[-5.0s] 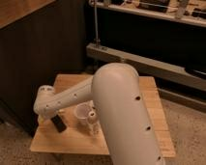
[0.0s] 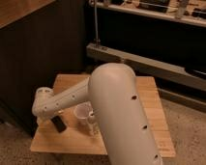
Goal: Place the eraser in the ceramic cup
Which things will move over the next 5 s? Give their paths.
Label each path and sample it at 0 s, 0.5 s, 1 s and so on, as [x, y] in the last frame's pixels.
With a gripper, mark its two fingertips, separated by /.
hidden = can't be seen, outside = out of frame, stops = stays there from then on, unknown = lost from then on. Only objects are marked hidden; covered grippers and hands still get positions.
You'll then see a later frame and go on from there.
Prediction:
robot's right gripper: [58, 112]/[37, 124] [58, 112]/[37, 125] [58, 113]/[37, 125] [57, 113]/[37, 126] [57, 113]/[36, 126] [58, 113]/[38, 125] [60, 112]/[40, 124] [61, 112]/[41, 124] [58, 114]/[44, 123] [55, 116]/[47, 121] [50, 115]/[49, 116]

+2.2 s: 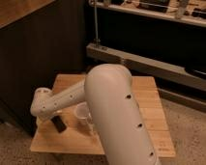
black eraser: [59, 124] [58, 124] [58, 123] [58, 123] [57, 122] [57, 122] [57, 121] [56, 120] [54, 120] [54, 120] [54, 118]
robot's right gripper: [57, 113]/[37, 126] [60, 112]/[39, 124] [61, 112]/[41, 124] [61, 113]/[41, 124] [56, 116]/[46, 122] [53, 115]/[48, 118] [51, 115]/[47, 117] [55, 112]/[42, 120] [53, 112]/[41, 119] [47, 115]/[46, 116] [45, 113]/[44, 114]

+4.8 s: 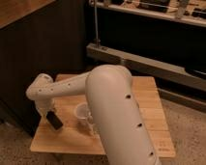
black eraser: [54, 120] [54, 115] [54, 112] [55, 111] [57, 109] [60, 107] [62, 106] [62, 105] [63, 104] [67, 101] [73, 97]
robot's right gripper: [47, 114]/[46, 115] [44, 108]/[43, 109] [44, 105]/[43, 106] [46, 103]/[44, 104] [48, 101]/[47, 102] [51, 98]/[50, 99] [54, 96]/[53, 97] [54, 96]/[52, 97] [54, 96]/[53, 96] [58, 88]/[57, 89] [67, 86]/[63, 87]

